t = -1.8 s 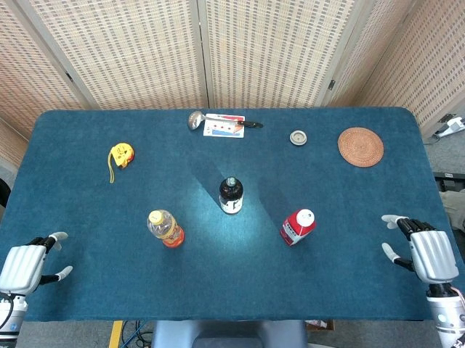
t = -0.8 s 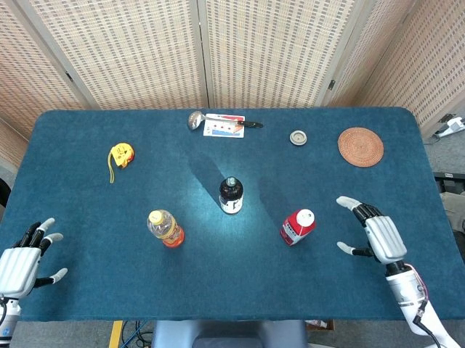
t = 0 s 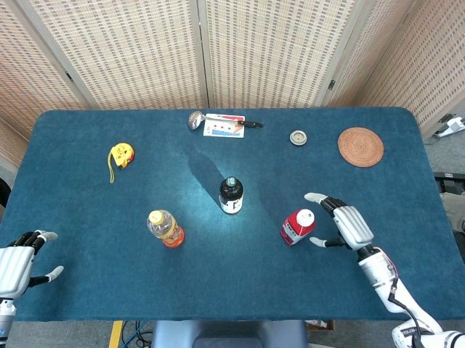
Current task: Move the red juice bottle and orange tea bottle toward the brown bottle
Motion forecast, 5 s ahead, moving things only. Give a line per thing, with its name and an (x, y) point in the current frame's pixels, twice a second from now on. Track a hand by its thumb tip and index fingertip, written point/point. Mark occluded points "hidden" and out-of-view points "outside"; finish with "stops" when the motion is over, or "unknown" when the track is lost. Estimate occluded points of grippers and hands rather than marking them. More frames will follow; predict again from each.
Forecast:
red juice bottle: (297, 227) (297, 227) (297, 227) (299, 221) (306, 204) (299, 196) (291, 196) (287, 198) stops
right robot hand: (310, 239)/(305, 196) (302, 240)/(296, 200) (297, 241)/(290, 209) (298, 234)/(294, 206) (303, 217)/(302, 189) (296, 209)/(295, 182) (288, 209)/(287, 181) (285, 210)/(284, 182) (285, 210)/(283, 178) (293, 212)/(292, 173) (330, 225)/(329, 186)

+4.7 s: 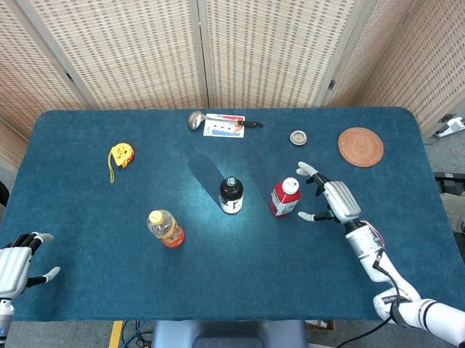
orange tea bottle: (166, 228) (166, 228) (166, 228) (166, 228) (166, 228) (166, 228) (165, 230) (167, 226) (171, 212) (175, 197) (177, 191)
left robot hand: (59, 268)/(53, 237) (73, 271)/(69, 235) (95, 263)/(89, 217) (126, 253)/(120, 205) (152, 248)/(147, 200) (170, 244)/(167, 200) (175, 239)/(174, 208) (179, 233)/(177, 206) (185, 218)/(181, 192) (189, 202)/(184, 177) (190, 196)/(185, 170)
right robot hand: (299, 214)/(297, 171) (351, 233)/(350, 196) (375, 248)/(376, 211) (382, 252)/(383, 215) (384, 252)/(385, 215) (384, 252)/(385, 214) (384, 252)/(385, 214) (385, 251)/(386, 213) (386, 249)/(388, 212) (388, 248)/(391, 210) (391, 246)/(394, 209)

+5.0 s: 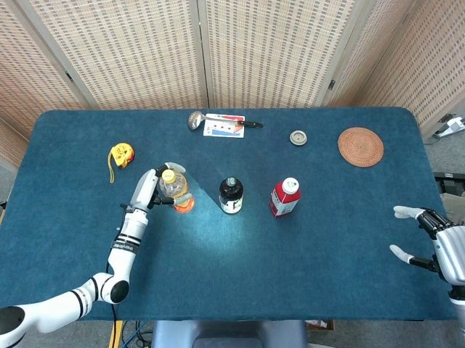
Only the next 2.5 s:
left robot hand: (190, 196)/(185, 170) (189, 198)/(183, 173) (190, 199)/(184, 173) (190, 203)/(182, 164) (187, 208)/(176, 163) (166, 214)/(154, 168)

